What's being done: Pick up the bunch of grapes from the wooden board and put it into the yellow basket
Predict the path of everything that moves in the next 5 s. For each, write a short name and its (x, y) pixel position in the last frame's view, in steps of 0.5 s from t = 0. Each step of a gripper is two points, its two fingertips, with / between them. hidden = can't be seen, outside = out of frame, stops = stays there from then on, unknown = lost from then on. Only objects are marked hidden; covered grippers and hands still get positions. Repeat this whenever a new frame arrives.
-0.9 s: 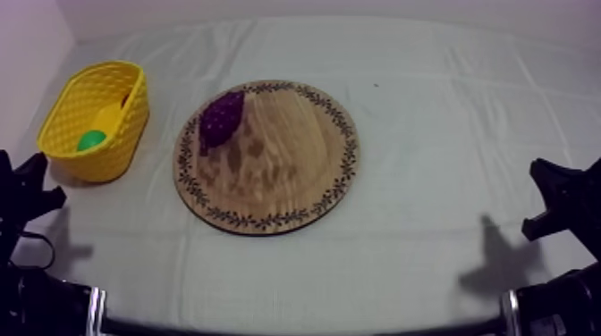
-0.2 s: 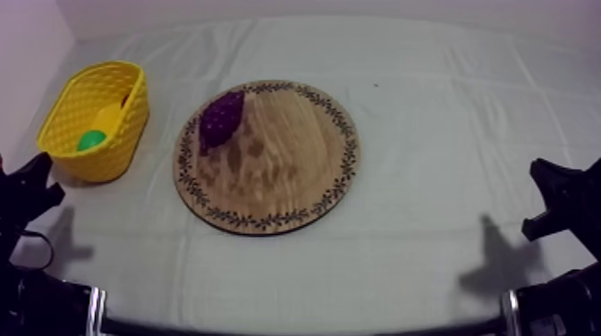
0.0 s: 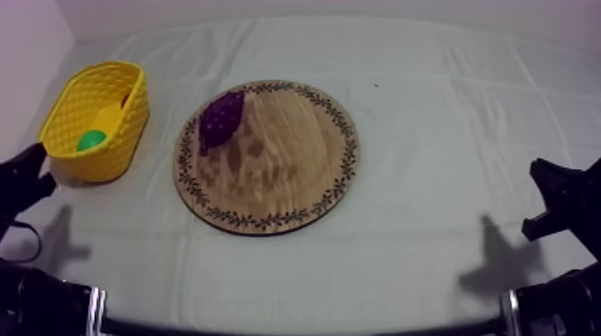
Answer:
purple bunch of grapes: (221, 120) (221, 120) (221, 120) (221, 120) (221, 120) (221, 120) (220, 122) (190, 121) (117, 103) (84, 98) (89, 109)
robot's left gripper: (46, 151)/(46, 151) (32, 69)/(32, 69) (117, 25)/(117, 25) (208, 59)/(208, 59) (220, 92)/(236, 98) (202, 98)/(255, 115) (208, 118)/(250, 131) (201, 113)/(229, 122) (119, 94)/(147, 102) (68, 103)/(95, 105) (60, 98)/(103, 99)

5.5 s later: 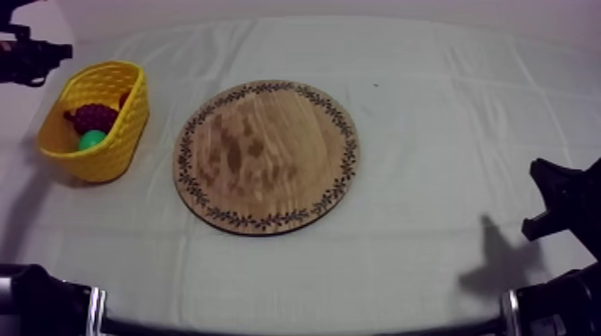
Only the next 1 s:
robot's left gripper: (53, 62)/(58, 61) (38, 116)/(38, 116) (50, 153)/(50, 153)

